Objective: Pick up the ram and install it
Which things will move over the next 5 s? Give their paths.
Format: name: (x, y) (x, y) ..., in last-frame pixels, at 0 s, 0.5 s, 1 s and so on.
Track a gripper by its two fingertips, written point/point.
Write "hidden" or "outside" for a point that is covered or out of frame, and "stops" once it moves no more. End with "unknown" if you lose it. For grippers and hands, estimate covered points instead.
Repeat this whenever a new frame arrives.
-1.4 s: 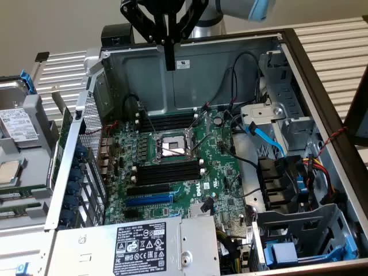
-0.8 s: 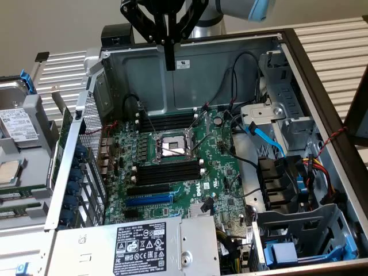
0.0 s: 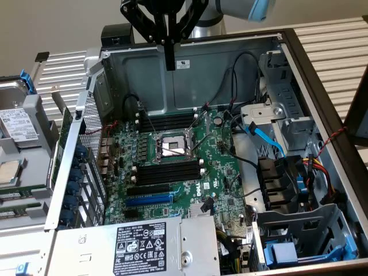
black two-finger gripper: (169, 70)/(173, 70) (160, 72)/(164, 72) (150, 73)/(155, 73) (140, 75)/(144, 75) (127, 77)/(131, 76) (113, 79)/(117, 78) (99, 81)/(103, 81) (84, 84)/(89, 83) (70, 86)/(74, 85) (55, 88)/(60, 88) (41, 91)/(46, 90)

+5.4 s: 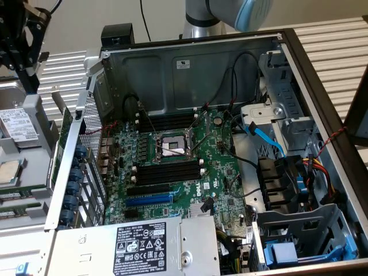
black two-finger gripper: (29, 93)/(35, 93) (14, 96)/(19, 96) (5, 98)/(10, 98) outside outside outside outside outside outside outside outside

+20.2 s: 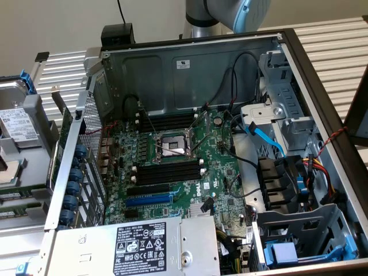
black two-finger gripper: (0, 183)/(3, 170) (1, 192)/(7, 175) (3, 199)/(11, 180) (6, 205)/(14, 185) (9, 208)/(16, 187) (11, 210)/(17, 189) (12, 211)/(18, 190) (13, 212)/(18, 192) (13, 213)/(19, 193) (14, 214)/(20, 195) (15, 215)/(21, 196)

